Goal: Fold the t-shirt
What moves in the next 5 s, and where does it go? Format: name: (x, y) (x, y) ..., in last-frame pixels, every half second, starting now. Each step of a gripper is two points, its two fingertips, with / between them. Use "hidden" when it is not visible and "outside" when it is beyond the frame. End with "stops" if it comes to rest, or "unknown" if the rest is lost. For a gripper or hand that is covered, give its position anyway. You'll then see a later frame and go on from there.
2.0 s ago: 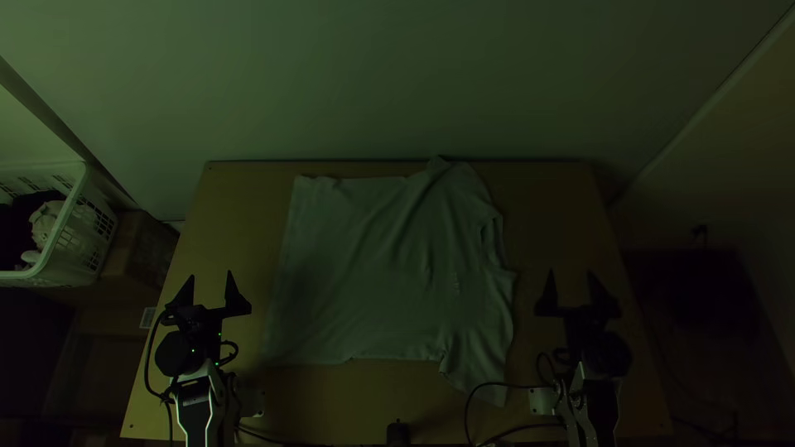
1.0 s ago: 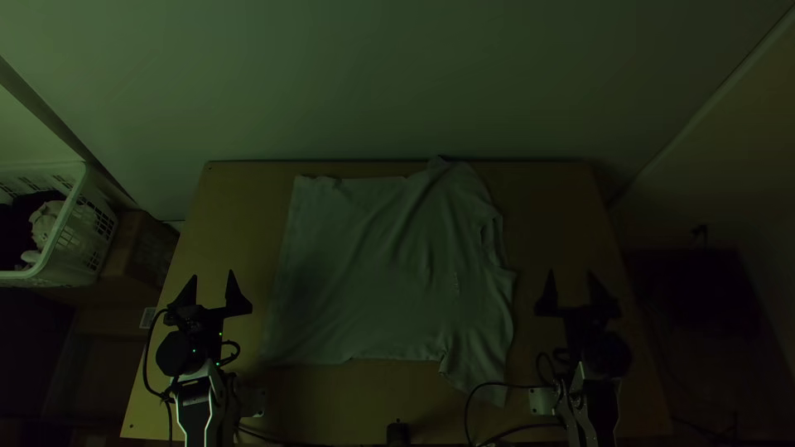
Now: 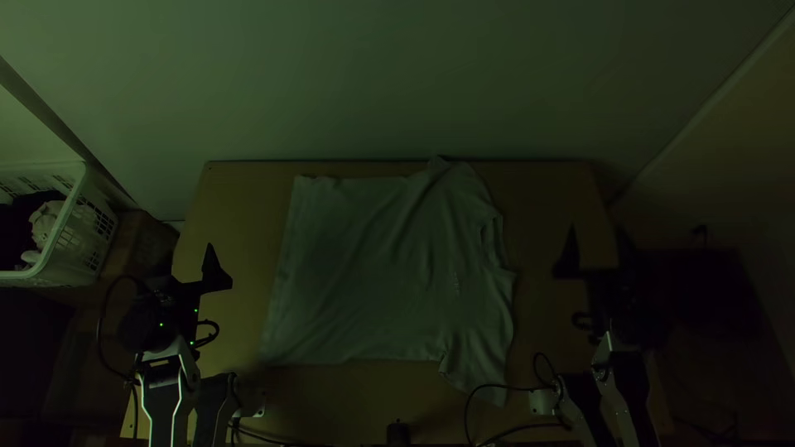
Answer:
robot's left gripper: (172, 248)/(216, 242) (165, 188)/(210, 183) (201, 156)/(241, 153) (233, 157)/(267, 153) (260, 169)/(290, 165) (271, 176)/(300, 174) (278, 181)/(307, 180) (278, 181)/(307, 180) (276, 178)/(305, 177) stops
robot's right gripper: (569, 221)/(617, 221) (574, 159)/(622, 158) (551, 123)/(594, 121) (510, 125)/(544, 125) (484, 142)/(514, 145) (474, 147)/(503, 149) (473, 147)/(503, 150) (468, 152)/(497, 156) (460, 162)/(487, 165) (457, 171)/(483, 174) (458, 173)/(484, 176)

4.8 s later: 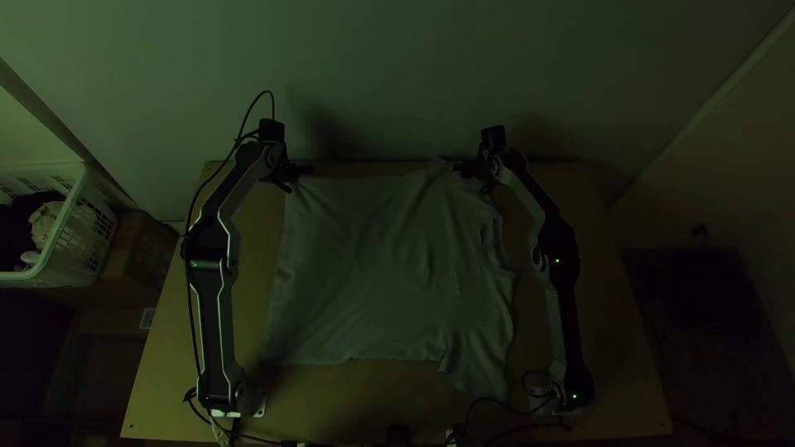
robot's left gripper: (273, 176)/(303, 175) (270, 175)/(301, 173) (284, 165)/(284, 165) (284, 173)/(284, 173) (280, 187)/(280, 187) (275, 204)/(275, 204) (258, 229)/(285, 227) (249, 237)/(282, 234) (236, 261)/(271, 263) (227, 286)/(264, 292) (227, 292)/(263, 298)
robot's right gripper: (457, 171)/(484, 174) (461, 172)/(488, 175) (474, 152)/(502, 157) (478, 167)/(507, 170) (481, 179)/(512, 181) (484, 200)/(516, 201) (490, 225)/(522, 226) (502, 238)/(537, 240) (510, 277)/(548, 276) (503, 321)/(538, 324) (491, 343)/(527, 342)

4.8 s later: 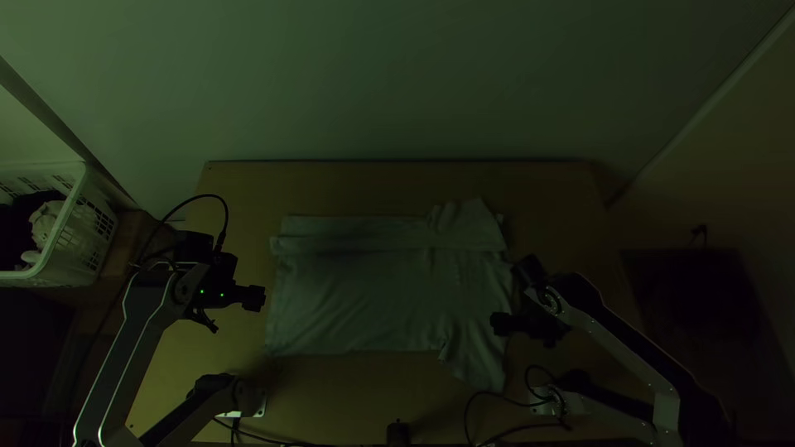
light grey t-shirt: (396, 288) (396, 288) (396, 288) (396, 288) (396, 288) (398, 286) (400, 280) (401, 266) (400, 253) (398, 245) (396, 243)
robot's left gripper: (227, 292)/(263, 298) (227, 292)/(263, 298) (229, 299)/(264, 309) (240, 336)/(269, 355) (246, 337)/(271, 359) (253, 333)/(277, 356) (247, 307)/(275, 325) (244, 285)/(274, 300) (250, 252)/(281, 266) (263, 230)/(293, 240) (261, 225)/(291, 233)
robot's right gripper: (494, 333)/(530, 335) (487, 347)/(523, 343) (479, 336)/(514, 333) (480, 335)/(515, 333) (480, 335)/(515, 333) (484, 330)/(518, 331) (494, 320)/(529, 323) (496, 290)/(531, 296) (495, 260)/(529, 267) (488, 229)/(520, 237) (489, 209)/(519, 218)

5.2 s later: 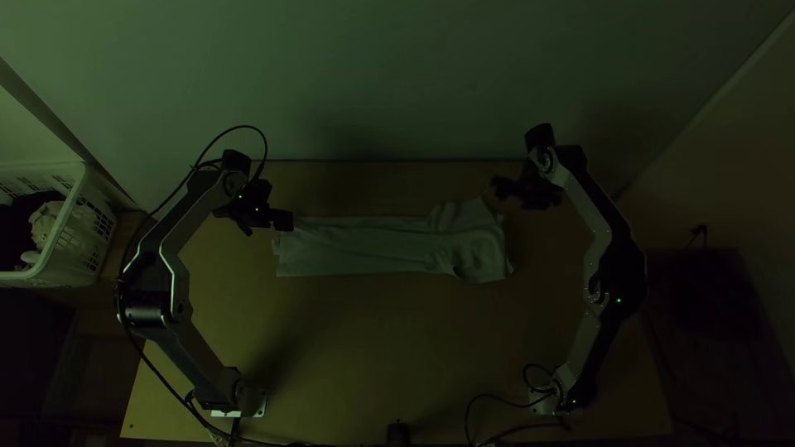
light grey t-shirt: (396, 243) (396, 243) (396, 243) (396, 243) (390, 244) (353, 248) (313, 250) (309, 250) (330, 248) (351, 246) (361, 245)
robot's left gripper: (265, 225)/(294, 230) (255, 233)/(278, 227) (261, 246)/(281, 238) (296, 241)/(314, 235) (301, 242)/(326, 238) (245, 255)/(271, 245) (190, 260)/(221, 250) (209, 221)/(245, 219) (290, 210)/(325, 212) (345, 217)/(378, 217) (385, 221)/(416, 217)
robot's right gripper: (495, 197)/(525, 206) (524, 163)/(555, 179) (541, 136)/(573, 155) (544, 135)/(577, 154) (539, 153)/(572, 171) (542, 154)/(575, 171) (543, 157)/(577, 171) (550, 166)/(584, 181) (551, 175)/(585, 190) (545, 186)/(579, 200) (527, 200)/(560, 211)

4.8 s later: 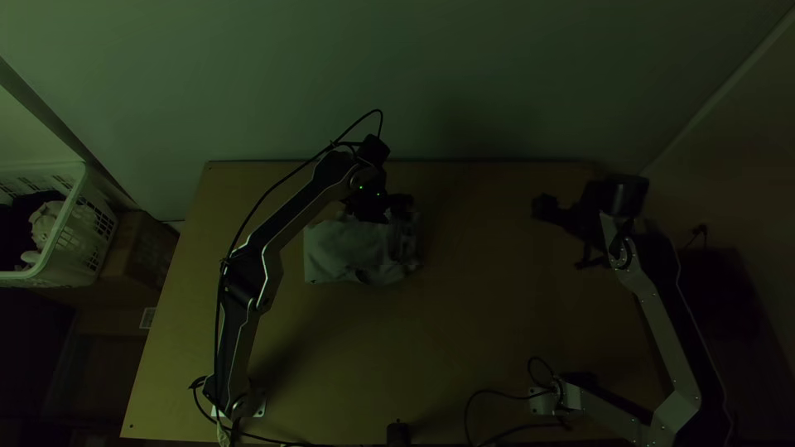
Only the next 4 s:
robot's left gripper: (380, 223)/(412, 219) (354, 197)/(386, 194) (271, 161)/(305, 155) (204, 187)/(243, 183) (169, 236)/(213, 231) (190, 263)/(231, 259) (203, 273)/(241, 269) stops
robot's right gripper: (529, 198)/(562, 209) (532, 186)/(565, 196) (556, 161)/(597, 164) (575, 188)/(626, 183) (564, 243)/(614, 236) (547, 263)/(592, 257) (537, 271)/(578, 267) stops

